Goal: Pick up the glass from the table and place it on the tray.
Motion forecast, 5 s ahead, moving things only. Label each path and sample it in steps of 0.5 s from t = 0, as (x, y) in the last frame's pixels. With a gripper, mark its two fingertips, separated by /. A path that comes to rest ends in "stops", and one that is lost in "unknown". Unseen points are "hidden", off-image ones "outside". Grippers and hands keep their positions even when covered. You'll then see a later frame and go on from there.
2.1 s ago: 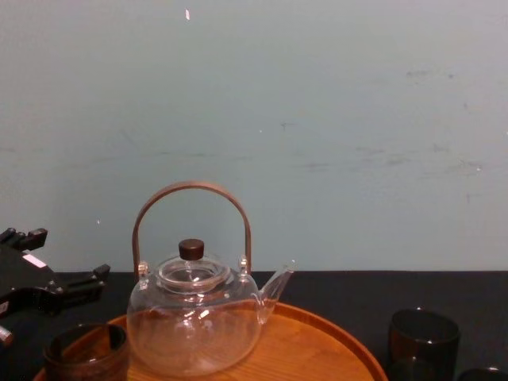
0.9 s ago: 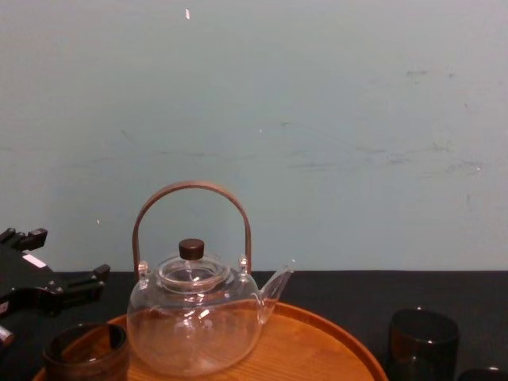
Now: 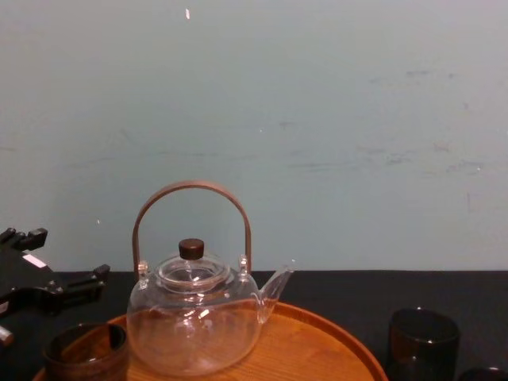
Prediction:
dark tinted glass: (485, 376) (485, 376) (485, 375) (480, 368) (447, 351) (398, 345) (349, 348) (307, 353) (293, 364) (289, 372) (289, 375)
right gripper: outside outside outside (452, 379)/(483, 358) (419, 370)/(452, 332) (366, 367)/(402, 318) (315, 374)/(353, 323) (272, 379)/(311, 333) (259, 379)/(298, 356) (256, 379)/(295, 373) (257, 379)/(295, 379)

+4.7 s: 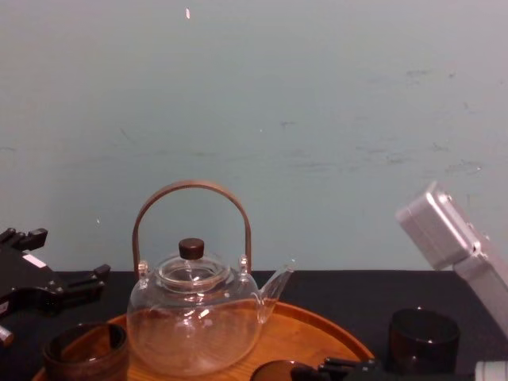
right gripper: (256, 379)/(294, 377) (257, 379)/(295, 379) (257, 379)/(297, 378) (277, 379)/(312, 373) (331, 379)/(365, 376) (392, 379)/(427, 376) (448, 378)/(490, 349) (446, 372)/(492, 340) (430, 365)/(479, 336) (414, 359)/(464, 332) (399, 355)/(446, 328)

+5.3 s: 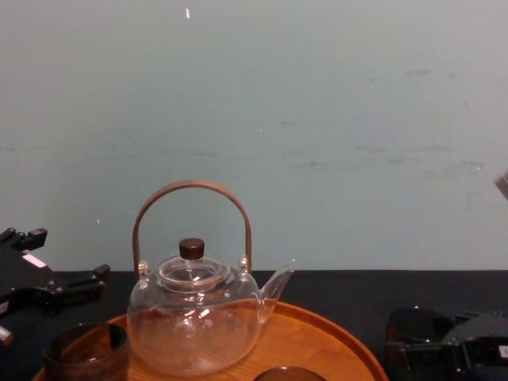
dark tinted glass: (420, 346) (420, 346) (420, 346) (390, 321) (360, 296) (326, 308) (312, 330) (310, 342) (311, 345) stops
right gripper: (390, 352)/(436, 325) (391, 352)/(435, 326) (392, 352)/(434, 326) (364, 326)/(405, 298) (336, 300)/(376, 270) (302, 312)/(341, 280) (287, 336)/(326, 302) (286, 351)/(323, 316) (286, 355)/(325, 321) stops

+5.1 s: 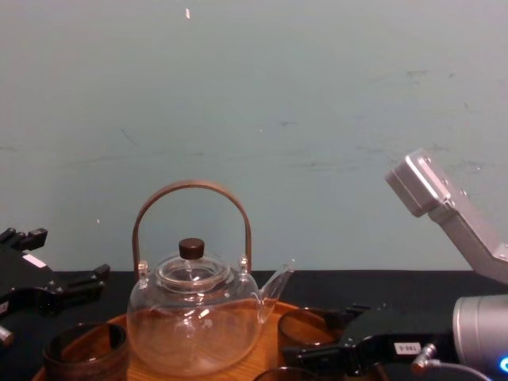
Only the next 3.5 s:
right gripper: (284, 356)/(327, 319) (301, 352)/(339, 312) (355, 348)/(391, 307) (419, 314)/(461, 279) (463, 287)/(506, 256) (465, 298)/(506, 266) stops

